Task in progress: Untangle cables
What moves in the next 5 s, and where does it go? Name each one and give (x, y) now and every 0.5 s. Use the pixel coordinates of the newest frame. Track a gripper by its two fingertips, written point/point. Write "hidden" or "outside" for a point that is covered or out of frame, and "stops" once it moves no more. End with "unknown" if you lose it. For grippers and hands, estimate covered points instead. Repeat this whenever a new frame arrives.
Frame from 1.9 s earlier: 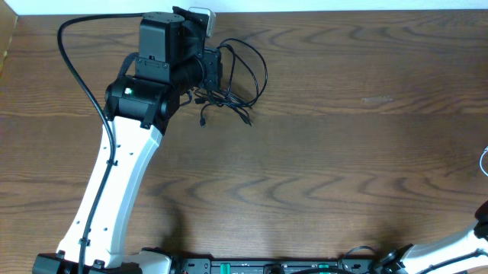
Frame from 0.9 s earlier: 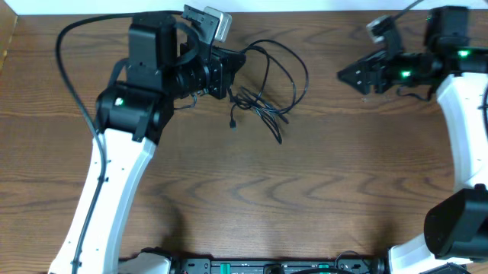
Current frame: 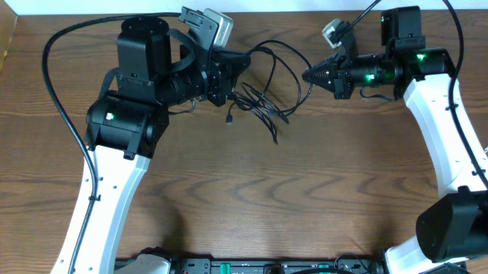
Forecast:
long black cable: (260, 92) (254, 86) (208, 72) (162, 58) (134, 87) (135, 98) (201, 85) (220, 87) (238, 86) (237, 85) (217, 88)
short black cable: (279, 85) (288, 78) (312, 81) (335, 84) (324, 97) (316, 110) (329, 119) (340, 122) (346, 123) (340, 122) (356, 131)
robot's left gripper: (247, 57)/(248, 58) (230, 50)/(232, 51) (193, 39)/(195, 40) (102, 32)/(103, 32) (46, 46)/(48, 45) (76, 39)/(78, 38) (174, 30)/(176, 30) (211, 34)/(213, 35) (226, 37)/(228, 38) (224, 40)/(226, 41) (189, 26)/(191, 26)
robot's right gripper: (304, 76)/(304, 76) (336, 73)/(336, 73) (385, 81)/(385, 81) (459, 99)/(459, 99) (485, 115)/(485, 115) (464, 109)/(464, 109) (413, 93)/(449, 107) (329, 106)/(345, 88) (286, 98)/(299, 73) (257, 85)/(264, 71) (312, 86)/(312, 86)

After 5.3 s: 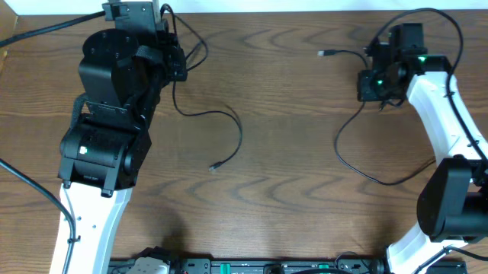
long black cable: (197, 91) (217, 89) (217, 97) (217, 104) (217, 108) (217, 108) (220, 109) (225, 111) (224, 111) (223, 112) (228, 114)
short black cable: (375, 139) (377, 148) (382, 153) (387, 158) (398, 136) (439, 105) (462, 107) (459, 124) (446, 132) stops
robot's left gripper: (163, 23)/(165, 23) (190, 32)/(192, 32) (196, 41)/(198, 41) (196, 43)/(198, 44) (196, 46)/(198, 46) (196, 48)/(198, 48) (203, 50)/(204, 50) (205, 52)/(207, 52) stops
robot's right gripper: (361, 91)/(361, 91) (370, 105)/(370, 105) (368, 115)/(368, 115) (392, 127)/(392, 127) (397, 85)/(397, 85) outside outside outside outside outside (483, 34)/outside

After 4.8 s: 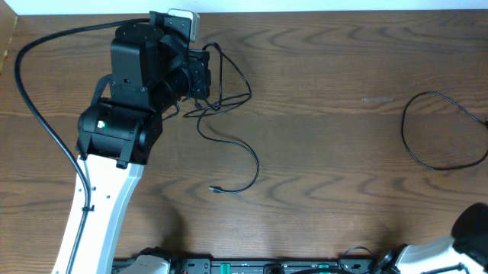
long black cable: (223, 112) (236, 117) (255, 134) (258, 143) (258, 144) (258, 145) (258, 145) (258, 145) (258, 145) (258, 145) (263, 142)
robot's left gripper: (205, 54)/(206, 54) (217, 58)/(219, 58) (245, 56)/(274, 69) (168, 49)/(203, 47) (136, 64)/(172, 57) (136, 67)/(172, 60) (138, 67)/(174, 60) (147, 65)/(179, 63) (147, 70)/(177, 69) (143, 71)/(174, 69) (138, 74)/(171, 73)
robot's right gripper: outside (413, 48)/(455, 49) (370, 76)/(408, 76) (308, 99)/(340, 87) (272, 129)/(296, 114) (260, 131)/(283, 113) (249, 128)/(273, 110) (238, 148)/(261, 125) (238, 165)/(258, 141) (244, 169)/(263, 143) (252, 163)/(258, 153)

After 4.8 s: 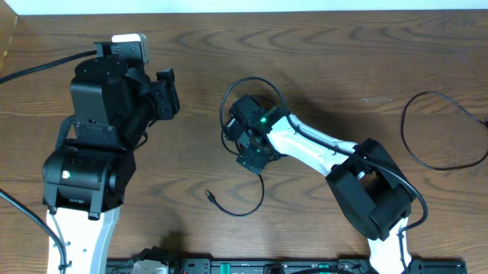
long black cable: (258, 145) (272, 138) (299, 102) (372, 50) (456, 36) (472, 61) hidden hidden (461, 91) stops
robot's left gripper: (138, 74)/(171, 72) (138, 74)/(171, 73) (141, 75)/(173, 74) (142, 74)/(174, 73) (142, 74)/(174, 73) (142, 76)/(175, 75) (137, 80)/(171, 81) (138, 81)/(171, 82) (138, 83)/(172, 84) (134, 80)/(169, 82) (138, 69)/(172, 71)
robot's right gripper: (248, 166)/(262, 145) (257, 158)/(257, 158) (285, 99)/(285, 99) (378, 15)/(378, 15) outside outside outside outside outside outside outside

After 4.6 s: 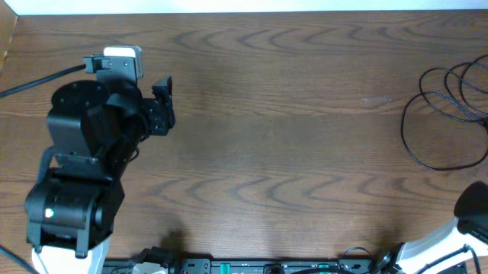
robot's left gripper: (134, 77)/(169, 79) (138, 70)/(171, 71) (144, 87)/(175, 87) (153, 127)/(181, 127) (142, 159)/(169, 155) (140, 160)/(166, 155) (144, 157)/(171, 154) stops
robot's right gripper: outside outside (463, 62)/outside (392, 131)/(435, 144) (369, 158)/(411, 165) (359, 151)/(403, 152) (362, 151)/(407, 153) (363, 151)/(407, 153) (363, 155)/(407, 158) (363, 158)/(407, 160) (359, 159)/(402, 160)

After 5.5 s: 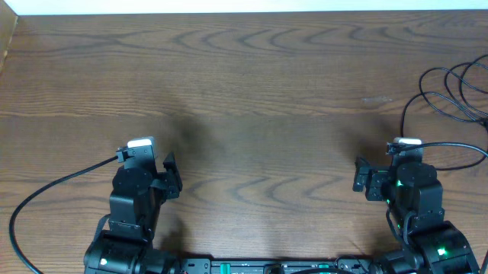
robot's left gripper: (144, 157)/(171, 154) (133, 161)/(176, 156) (124, 176)/(167, 169) (120, 175)/(163, 167) (126, 156)/(167, 149) (135, 156)/(173, 149) (135, 154)/(174, 147) (139, 157)/(177, 151) (130, 157)/(170, 152) stops

